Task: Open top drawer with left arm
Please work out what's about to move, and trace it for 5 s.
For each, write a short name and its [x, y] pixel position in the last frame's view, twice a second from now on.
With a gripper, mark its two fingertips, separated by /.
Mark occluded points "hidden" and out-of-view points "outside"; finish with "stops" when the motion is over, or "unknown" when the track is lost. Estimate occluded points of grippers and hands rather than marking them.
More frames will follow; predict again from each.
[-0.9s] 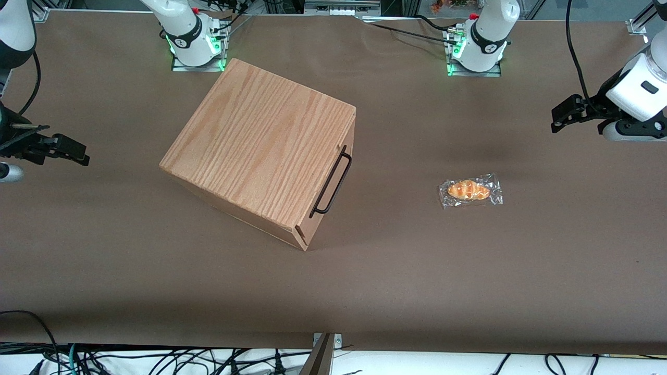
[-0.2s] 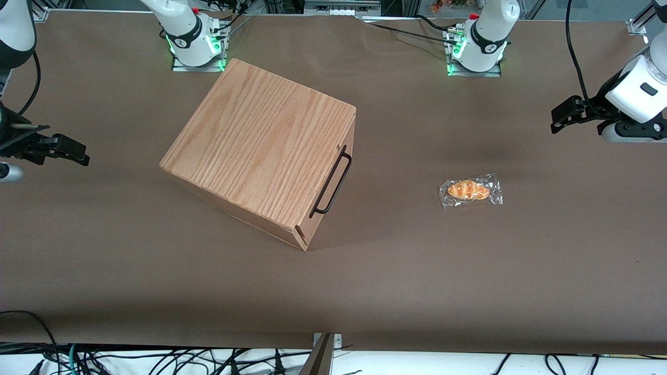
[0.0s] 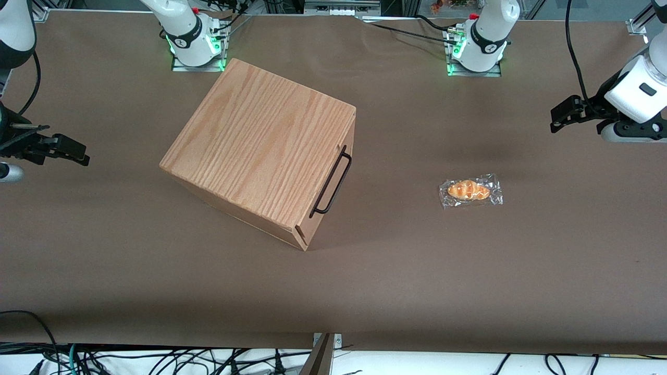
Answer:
wooden top drawer with black handle: [277, 155] [277, 155] [277, 155] [277, 155] [277, 155] [277, 155] [277, 155] [277, 155] [278, 156] [284, 159] [300, 167]
gripper: [554, 128]/[597, 129] [553, 128]/[596, 128] [552, 126]/[595, 127] [483, 124]/[521, 134] [394, 158]/[428, 173] [354, 179]/[385, 193] [339, 177]/[369, 191] [337, 178]/[367, 192] [338, 180]/[367, 193] [341, 183]/[371, 197] [358, 191]/[387, 204]

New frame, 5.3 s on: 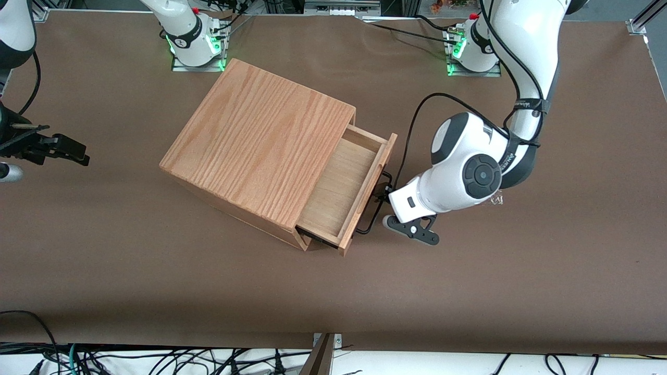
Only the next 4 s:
wooden top drawer with black handle: [318, 175] [329, 180] stops
gripper: [376, 200]/[405, 212] [387, 205]/[416, 218] [392, 207]/[421, 220] [391, 207]/[420, 218] [398, 209]/[428, 220] [434, 194]/[468, 205] [506, 172]/[549, 179] [538, 152]/[580, 155] [534, 132]/[575, 135]

